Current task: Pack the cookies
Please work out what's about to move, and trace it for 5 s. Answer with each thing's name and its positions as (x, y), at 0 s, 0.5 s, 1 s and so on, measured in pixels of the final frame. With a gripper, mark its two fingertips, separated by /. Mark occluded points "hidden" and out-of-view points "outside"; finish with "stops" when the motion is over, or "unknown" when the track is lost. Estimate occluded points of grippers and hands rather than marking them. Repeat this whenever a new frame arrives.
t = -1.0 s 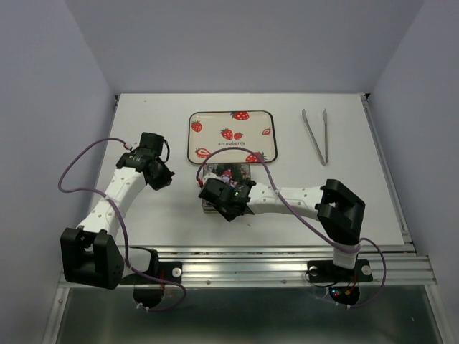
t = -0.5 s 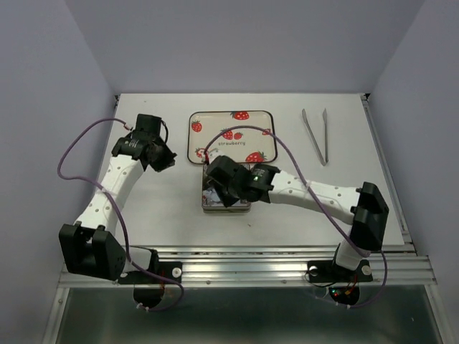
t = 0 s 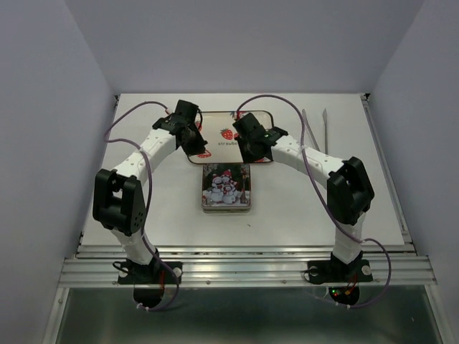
square snowman cookie tin: (226, 187) (226, 187) (226, 187) (226, 186) (229, 192) (232, 195) (233, 196) (233, 196) (233, 195) (232, 191) (232, 190)
robot's left gripper: (203, 151)/(203, 151) (207, 152)/(207, 152) (209, 164)/(209, 164) (209, 162)/(209, 162) (204, 181)/(204, 181) (205, 150)/(205, 150) (185, 164)/(203, 153) (183, 189)/(202, 178) (186, 193)/(204, 182) (189, 194)/(206, 184) (197, 177)/(203, 172)
robot's right gripper: (248, 157)/(248, 157) (244, 161)/(244, 161) (244, 166)/(244, 166) (242, 166)/(242, 166) (238, 168)/(239, 167) (229, 151)/(234, 151) (257, 176)/(260, 176) (255, 222)/(255, 222) (235, 216)/(236, 216) (229, 208)/(230, 208) (223, 195)/(224, 195)

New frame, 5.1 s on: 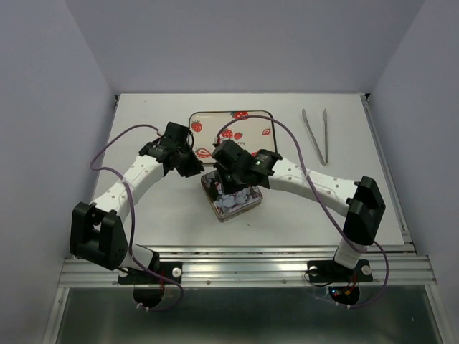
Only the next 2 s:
robot's left gripper: (200, 171)/(203, 169) (203, 175)/(203, 175) (203, 171)/(203, 171) (183, 152)/(203, 138) (152, 160)/(172, 143)
robot's right gripper: (224, 189)/(224, 189) (239, 174)/(239, 174) (234, 170)/(235, 170) (228, 156)/(247, 154) (283, 146)/(307, 155)

